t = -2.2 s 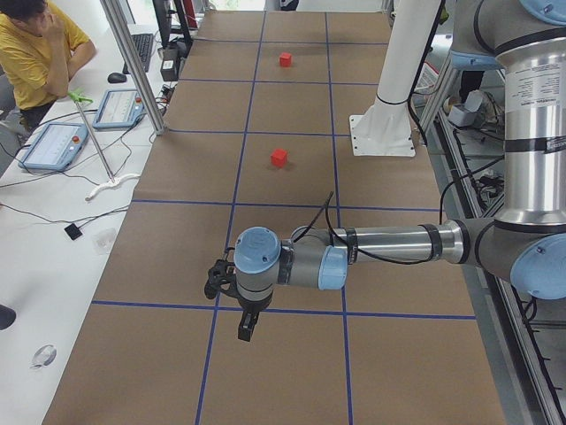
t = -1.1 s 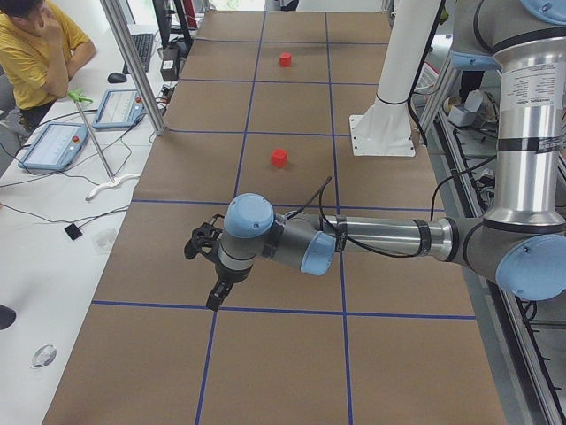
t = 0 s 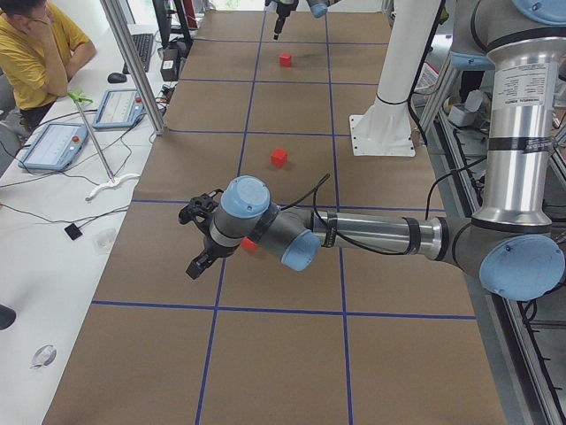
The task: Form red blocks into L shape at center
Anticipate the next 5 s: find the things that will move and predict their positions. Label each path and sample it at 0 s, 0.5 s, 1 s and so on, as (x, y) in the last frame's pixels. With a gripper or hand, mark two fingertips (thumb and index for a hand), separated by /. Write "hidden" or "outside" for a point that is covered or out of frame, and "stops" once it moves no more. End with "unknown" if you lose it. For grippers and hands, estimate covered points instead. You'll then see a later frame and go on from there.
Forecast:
red cube: (285, 59) (285, 59) (285, 59) (283, 61) (278, 65) (272, 70) (271, 88) (273, 114) (275, 123) (276, 125) (279, 127)
hand on the left: (29, 24)/(37, 17) (28, 21)/(34, 12) (27, 17)/(31, 8) (26, 15)/(29, 5) (27, 16)/(33, 5) (28, 17)/(37, 5) (30, 19)/(38, 7) stops
robot's left gripper: (196, 274)/(220, 252) (196, 273)/(220, 252) (195, 272)/(220, 250) (195, 271)/(219, 250) (195, 272)/(219, 251) (196, 273)/(220, 252) (197, 277)/(221, 255) (200, 280)/(224, 257) stops
robot's right gripper: (275, 43)/(279, 36) (278, 57)/(283, 49) (281, 61)/(285, 52) (283, 61)/(286, 55) (283, 61)/(285, 56) (270, 69)/(270, 64) (265, 95)/(265, 89) (270, 118)/(270, 112) (274, 129)/(275, 122) (276, 129)/(277, 121) (280, 131)/(280, 123)

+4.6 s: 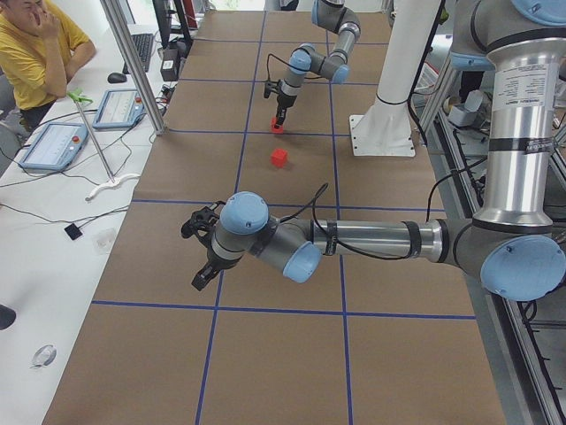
robot's left gripper: (202, 284)/(225, 261) (202, 285)/(225, 261) (202, 285)/(226, 262) (202, 285)/(225, 262) (197, 276)/(221, 254) (213, 227)/(234, 208) (234, 181)/(250, 162) (252, 162)/(264, 144) (263, 154)/(274, 139) (267, 155)/(277, 142) (272, 158)/(282, 145)
robot's right gripper: (277, 129)/(277, 122) (280, 131)/(281, 124) (281, 132)/(282, 124) (283, 133)/(283, 121) (273, 112)/(275, 100) (249, 73)/(250, 63) (246, 44)/(244, 34) (253, 25)/(250, 15) (261, 18)/(258, 9) stops

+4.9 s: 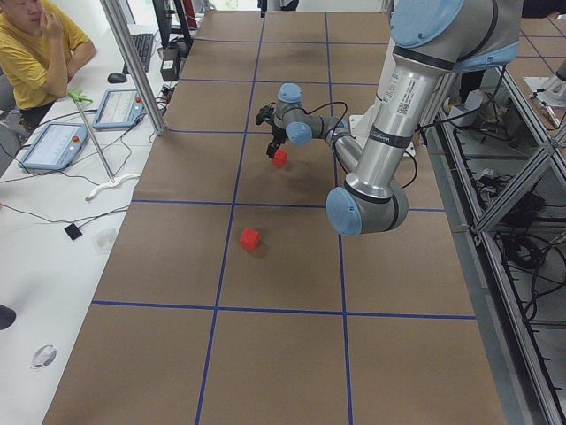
red cube: (279, 158) (279, 158) (279, 158) (279, 157) (277, 153) (275, 148) (272, 138) (268, 121) (268, 119) (271, 121) (273, 122)
hand on the left: (41, 21)/(44, 13) (34, 16)/(36, 9) (26, 12)/(28, 5) (20, 7)/(20, 1) (21, 6)/(20, 1) (23, 6)/(21, 0) (24, 5)/(22, 0) (24, 5)/(22, 0) (24, 6)/(22, 0) stops
robot's left gripper: (271, 158)/(281, 144) (273, 159)/(283, 145) (275, 159)/(284, 145) (275, 161)/(284, 147) (275, 160)/(282, 149) (274, 158)/(279, 150) (269, 140)/(273, 132) (265, 122)/(268, 115) (265, 122)/(268, 115) (270, 124)/(272, 116) (271, 125)/(272, 117)

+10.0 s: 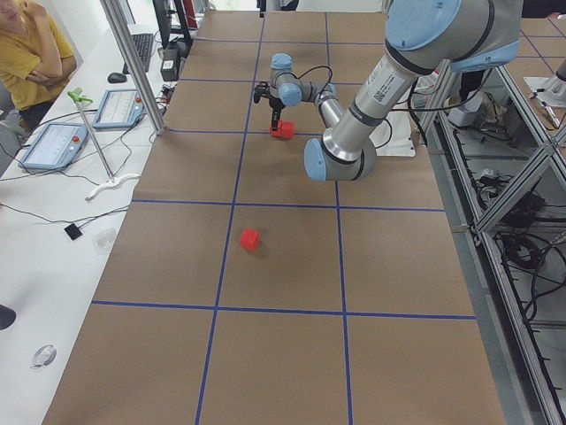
hand on the left: (26, 13)/(22, 4) (26, 13)/(22, 4) (26, 13)/(21, 4) (25, 12)/(21, 3) (25, 10)/(20, 2) (36, 22)/(37, 16) (55, 42)/(62, 39) (76, 53)/(85, 49) (83, 54)/(92, 49) (84, 53)/(91, 48) (76, 51)/(87, 46)
hand on the right: (37, 73)/(27, 76) (37, 73)/(27, 76) (37, 73)/(27, 76) (37, 71)/(28, 74) (38, 68)/(28, 71) (44, 57)/(35, 61) (50, 46)/(42, 52) (66, 51)/(71, 58) (70, 61)/(76, 69) (70, 70)/(69, 81) (67, 73)/(65, 82)
robot's left gripper: (274, 131)/(276, 123) (275, 131)/(276, 123) (275, 131)/(277, 123) (274, 131)/(277, 122) (269, 127)/(273, 114) (256, 138)/(264, 125) (240, 175)/(253, 162) (228, 209)/(247, 196) (226, 228)/(251, 221) (238, 238)/(264, 235) (239, 237)/(264, 238)

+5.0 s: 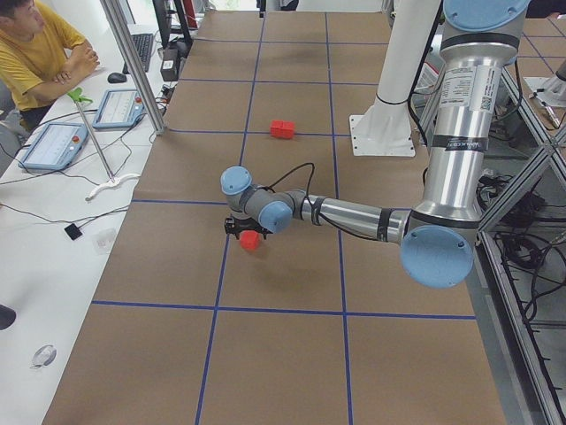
red cube: (249, 239) (249, 239) (249, 239) (249, 239) (249, 239) (249, 239) (248, 234) (244, 217) (241, 195) (241, 170) (248, 153)
robot's left gripper: (239, 237)/(264, 238) (237, 241)/(262, 243) (235, 239)/(260, 241) (234, 237)/(259, 240) (237, 238)/(261, 240) (238, 235)/(262, 237) (243, 233)/(256, 234) (237, 217)/(251, 218) (235, 190)/(248, 191) (232, 164)/(245, 165) (243, 148)/(255, 151)

